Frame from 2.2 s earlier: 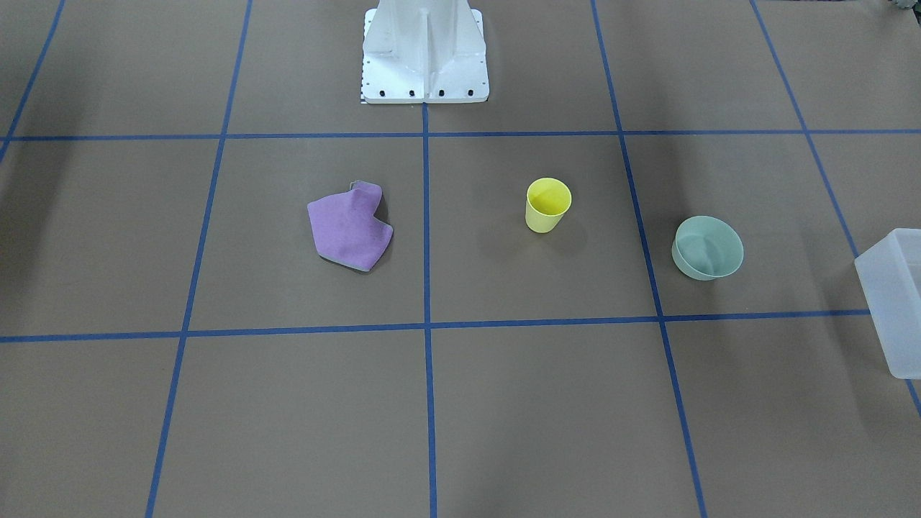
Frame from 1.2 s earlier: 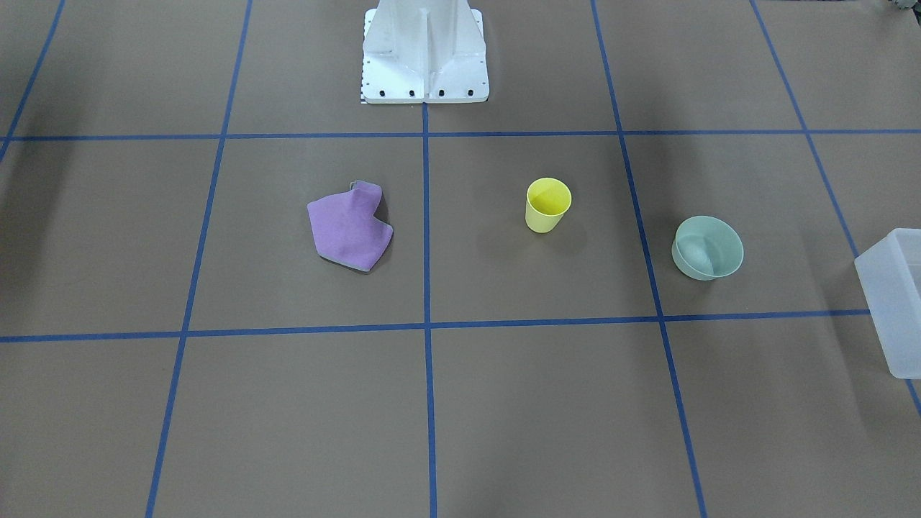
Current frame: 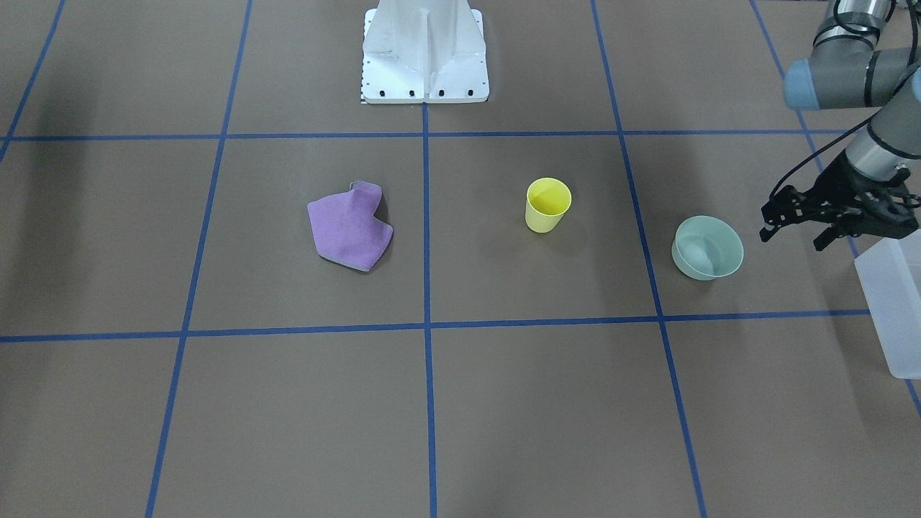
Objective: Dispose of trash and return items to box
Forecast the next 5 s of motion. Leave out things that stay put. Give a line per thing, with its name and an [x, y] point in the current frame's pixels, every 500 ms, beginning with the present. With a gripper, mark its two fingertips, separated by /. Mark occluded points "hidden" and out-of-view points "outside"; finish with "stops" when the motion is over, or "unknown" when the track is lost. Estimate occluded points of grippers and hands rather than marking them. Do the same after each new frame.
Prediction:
pale green bowl: [708, 248] [705, 248] [704, 248] hidden hidden hidden hidden hidden [920, 285] stops
robot's left gripper: [817, 249]/[766, 240] [760, 273]/[720, 265] [730, 269]/[725, 267] [786, 265]/[784, 265] outside outside outside outside outside outside outside

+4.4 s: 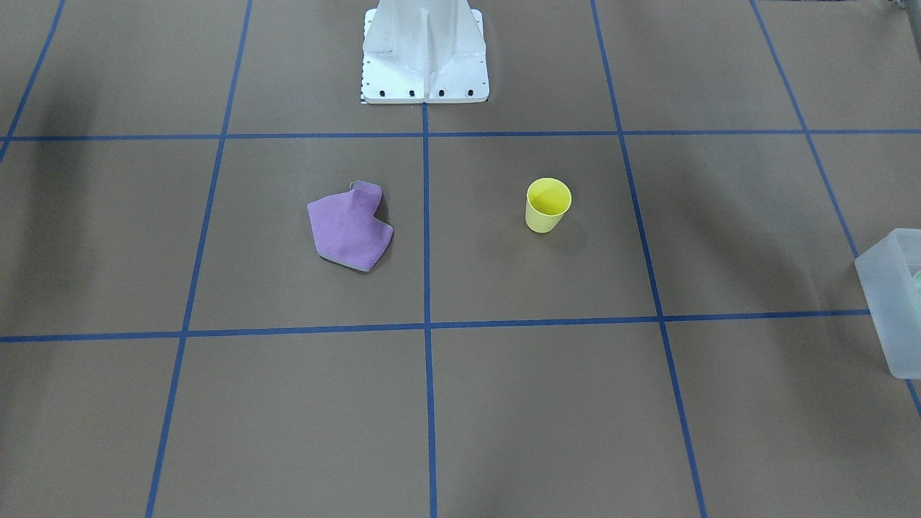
yellow cup: [547, 204] [547, 204] [547, 204] [547, 204] [547, 204] [547, 204] [545, 205] [554, 206] [581, 207] hidden hidden
robot's left gripper: outside outside outside [862, 204]/[805, 186] [699, 210]/[647, 199] [610, 203]/[565, 194] [578, 212]/[555, 208] [565, 206]/[564, 206] [609, 210]/[608, 210] [781, 249]/[780, 249] outside

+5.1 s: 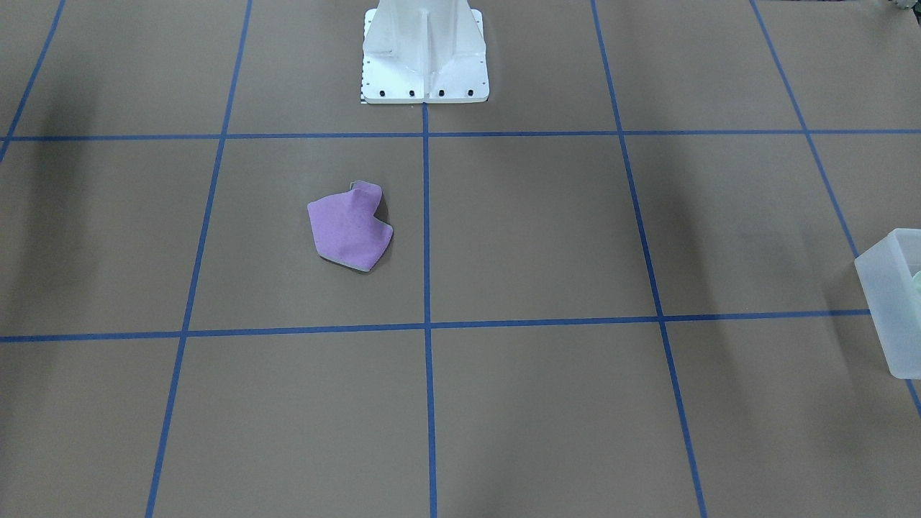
robot's right gripper: outside outside outside outside outside outside [67, 203]/[7, 205] [244, 201]/[188, 197] [351, 171]/[298, 165] [371, 187]/[327, 181] [362, 192]/[341, 189]

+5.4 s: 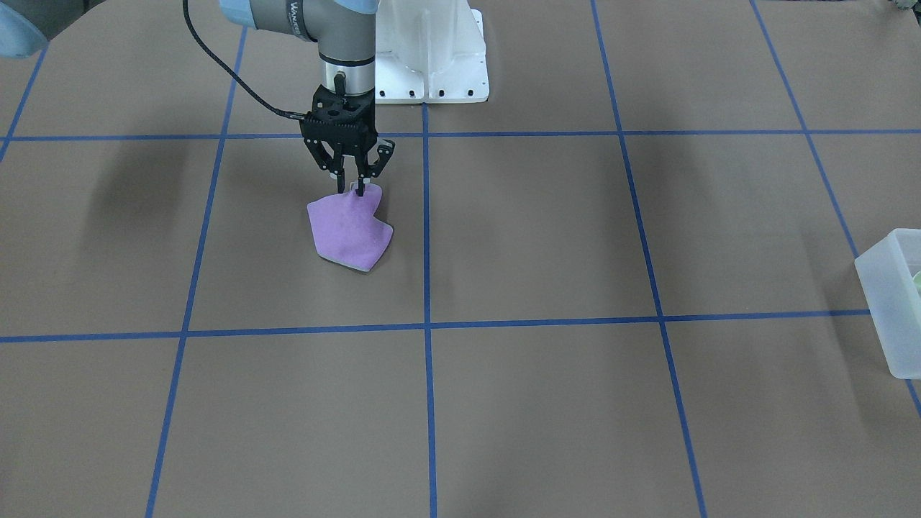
purple cloth: [350, 227] [351, 229] [312, 225] [195, 209] [94, 196] hidden hidden hidden hidden hidden hidden
robot's right gripper: [363, 193]/[344, 191] [353, 194]/[351, 194] [329, 196]/[328, 196] [218, 175]/[217, 175] [6, 146]/[4, 146] outside outside outside outside outside outside

